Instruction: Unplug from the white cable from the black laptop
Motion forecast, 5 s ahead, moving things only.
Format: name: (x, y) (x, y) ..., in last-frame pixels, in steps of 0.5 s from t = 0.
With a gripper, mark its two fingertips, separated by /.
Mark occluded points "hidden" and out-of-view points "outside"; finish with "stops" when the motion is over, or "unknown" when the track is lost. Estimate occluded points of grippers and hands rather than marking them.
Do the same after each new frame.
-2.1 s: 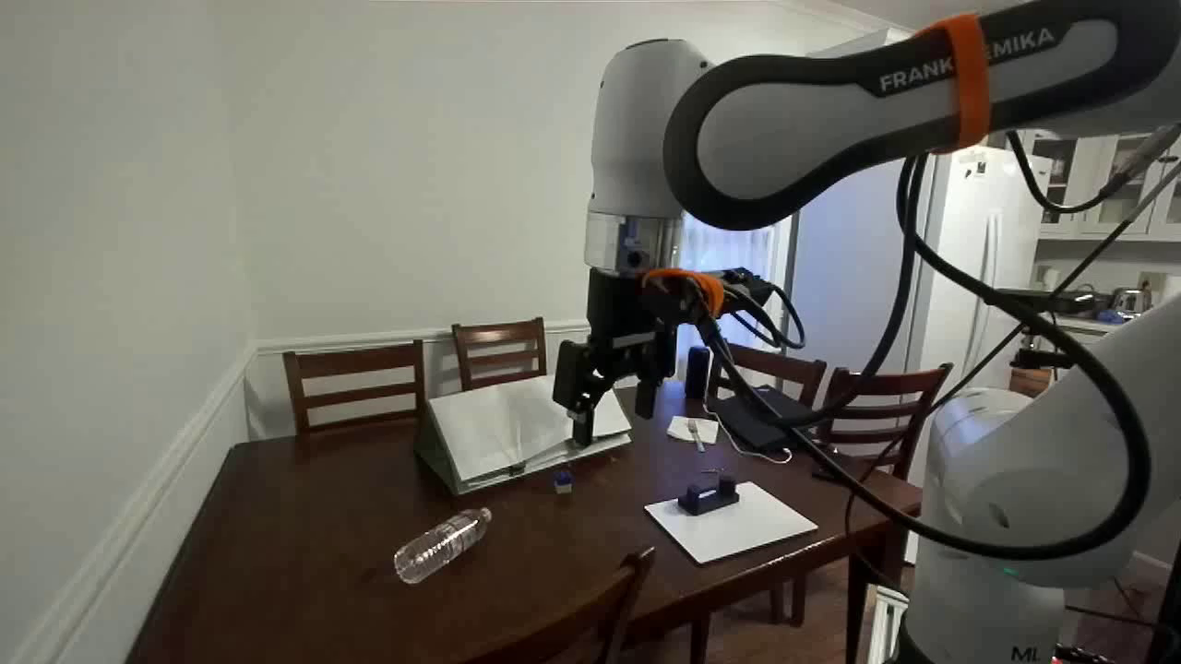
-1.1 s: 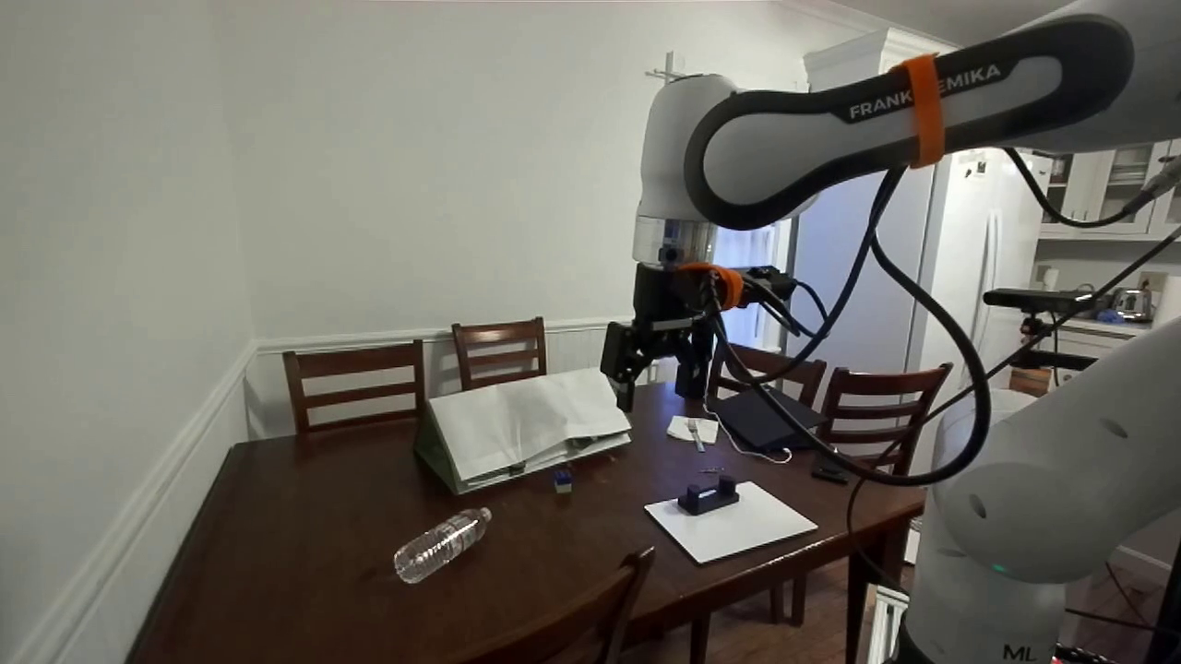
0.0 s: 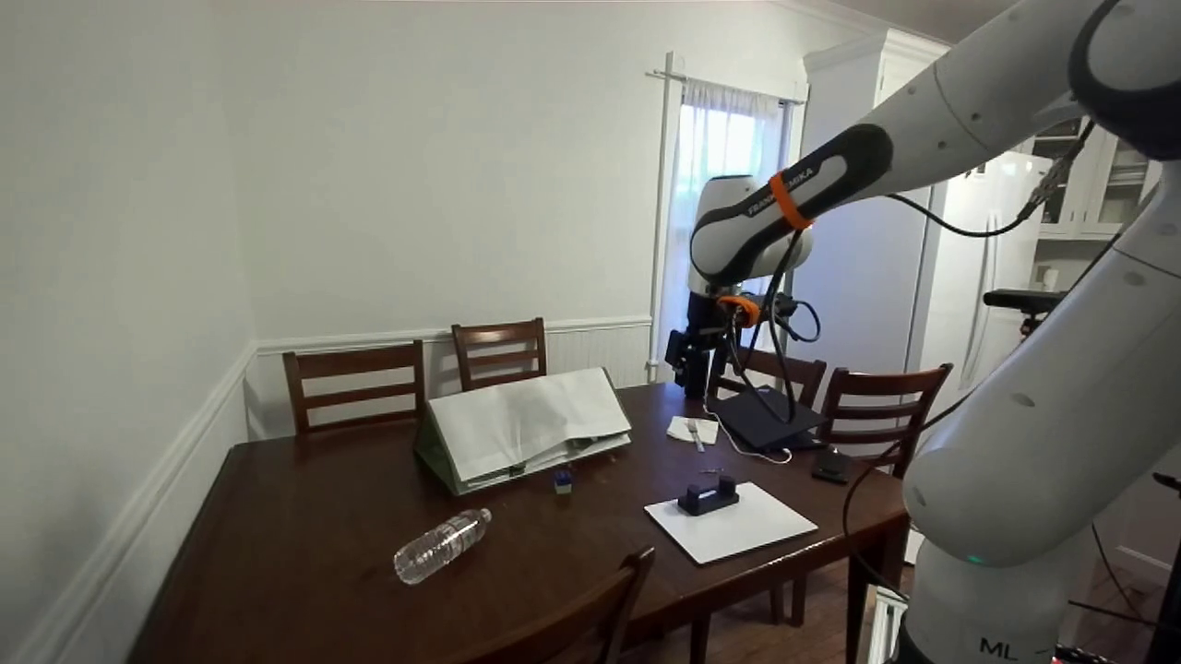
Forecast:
gripper: (717, 373)/(681, 384) (702, 366)/(668, 375) (702, 366)/(667, 374) (702, 366)/(667, 374) (707, 370)/(671, 376) (739, 390)/(700, 391) stops

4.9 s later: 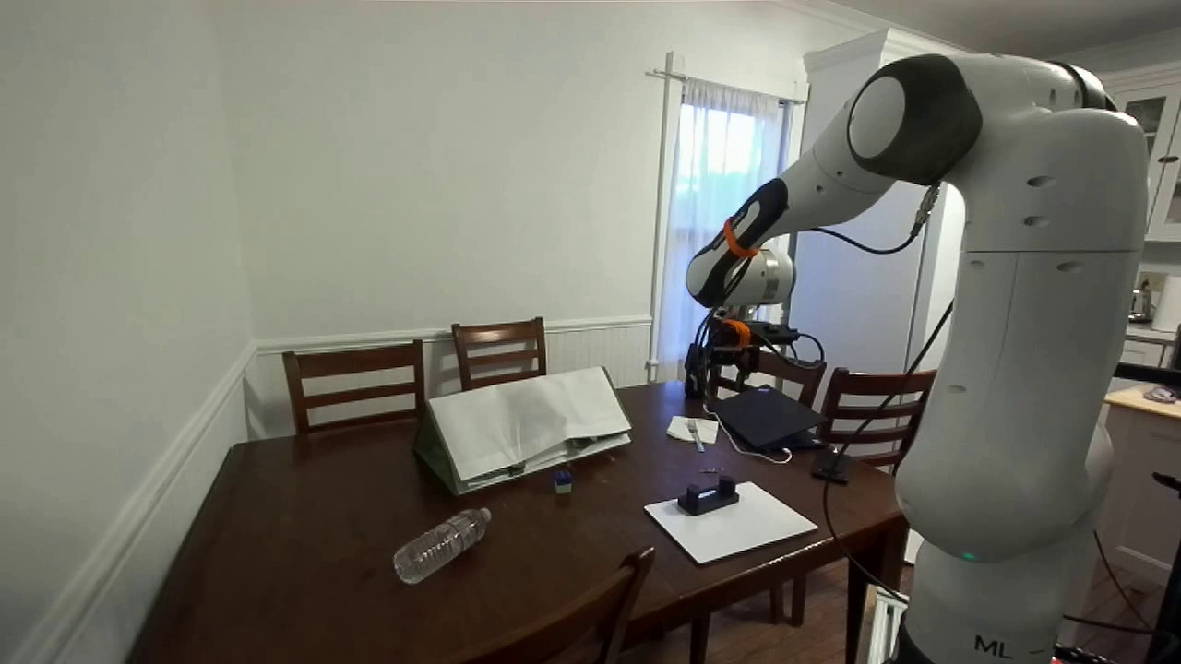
gripper: (737, 389)/(699, 390) (738, 390)/(699, 391) (768, 405)/(731, 403) (792, 415)/(759, 415) (794, 418)/(762, 419) (791, 421)/(760, 422) (800, 435)/(769, 436) (806, 439)/(775, 440) (804, 447)/(774, 447) (797, 452)/(773, 451) (795, 452)/(777, 452)

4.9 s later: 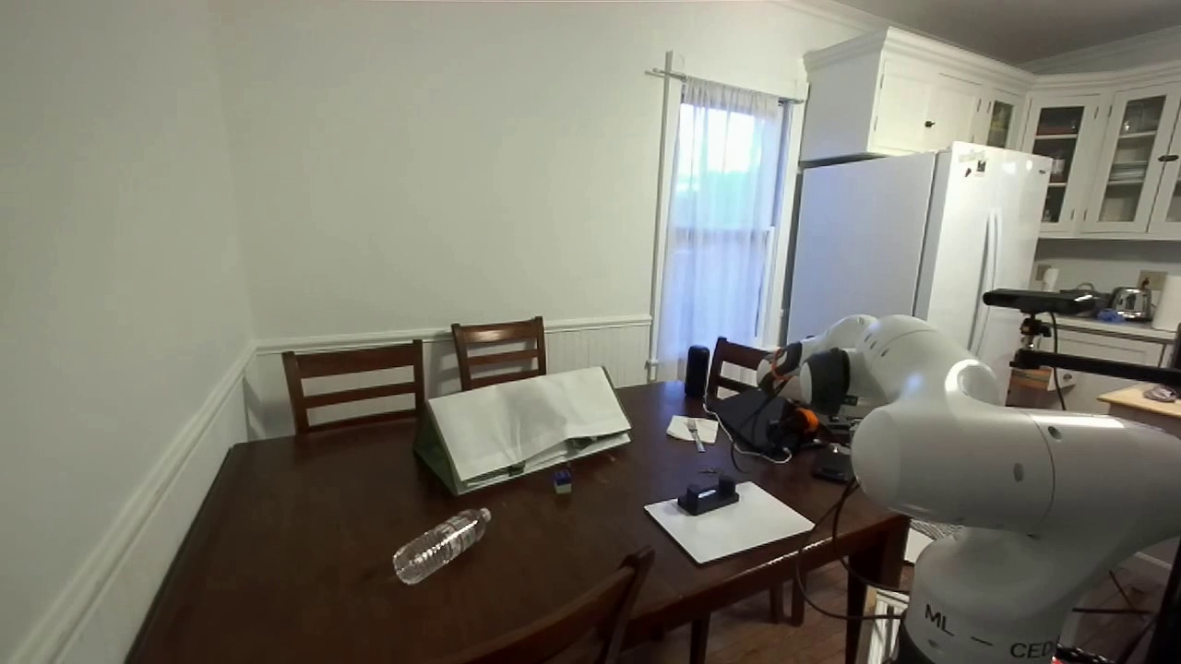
gripper: (796, 452)/(776, 452) (792, 452)/(780, 451) (792, 451)/(781, 451) (790, 451)/(784, 451) (792, 452)/(786, 452) (797, 456)/(792, 456) (802, 459)/(796, 459) (807, 461)/(802, 462) (816, 470)/(811, 470) (814, 457)/(808, 458) (808, 432)/(802, 432)

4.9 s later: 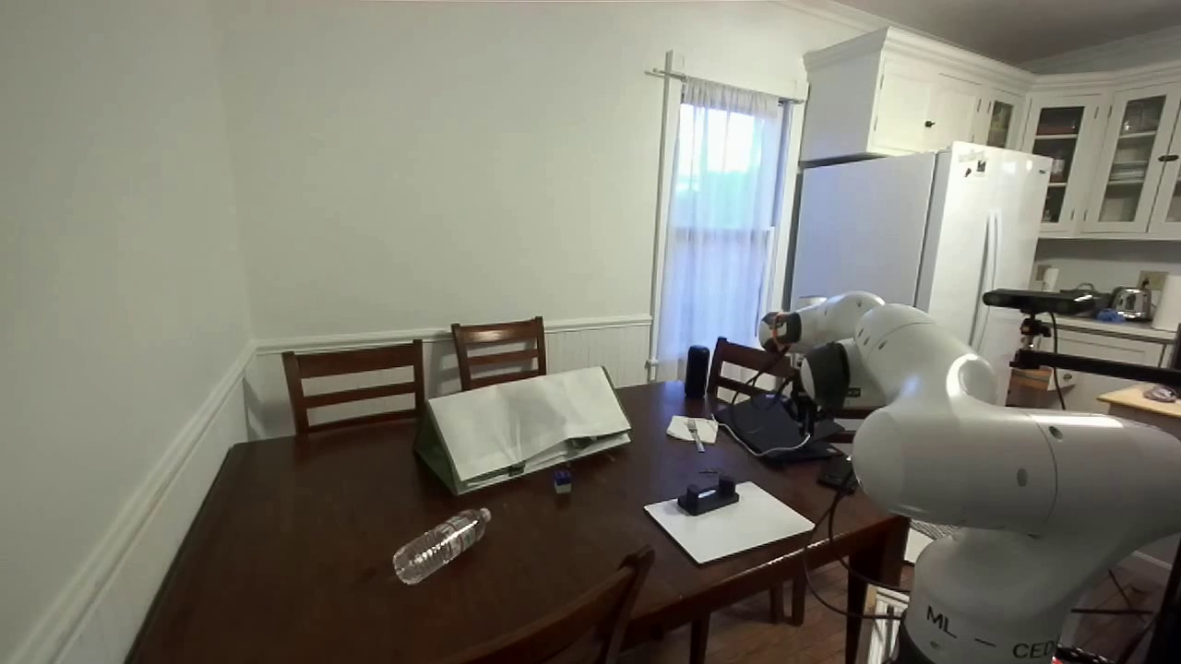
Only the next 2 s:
gripper: (810, 435)/(804, 435) (788, 428)/(774, 428) (793, 418)/(764, 417) (808, 379)/(779, 382) (822, 358)/(794, 362)

